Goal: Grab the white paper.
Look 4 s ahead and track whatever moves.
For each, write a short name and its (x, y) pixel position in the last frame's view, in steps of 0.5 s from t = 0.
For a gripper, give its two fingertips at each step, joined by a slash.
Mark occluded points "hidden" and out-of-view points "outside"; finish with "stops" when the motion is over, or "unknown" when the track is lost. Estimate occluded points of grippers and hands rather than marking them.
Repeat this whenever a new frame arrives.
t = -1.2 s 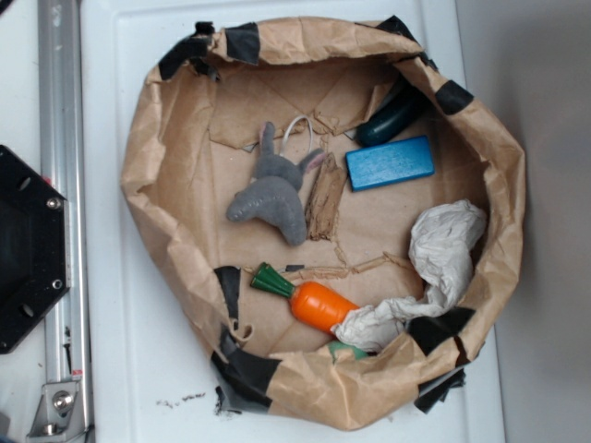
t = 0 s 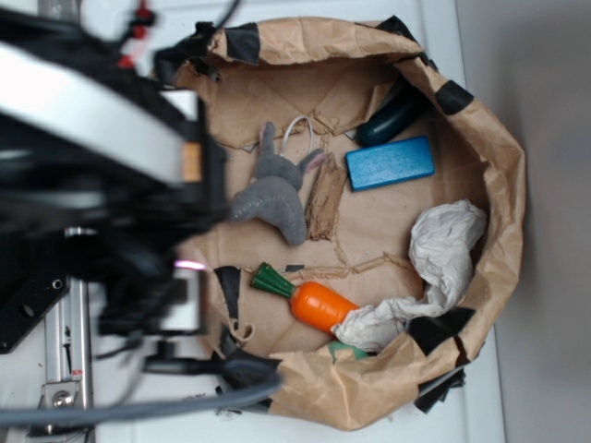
crumpled white paper: (428, 277) (428, 277) (428, 277) (428, 277) (432, 285) (441, 301) (429, 294) (390, 282) (356, 257)
orange toy carrot: (315, 303) (315, 303) (315, 303) (315, 303) (317, 303) (318, 298) (315, 283) (324, 296) (336, 312)
green ball: (347, 354) (347, 354) (347, 354) (347, 354) (347, 354) hidden hidden hidden (303, 352)
black robot gripper: (199, 157)/(199, 240) (346, 182)/(336, 260) (388, 194)/(379, 268) (383, 189)/(354, 261) (408, 200)/(377, 263) (458, 225)/(433, 279) (446, 235)/(431, 268) (400, 218)/(389, 240) (353, 164)/(337, 185)

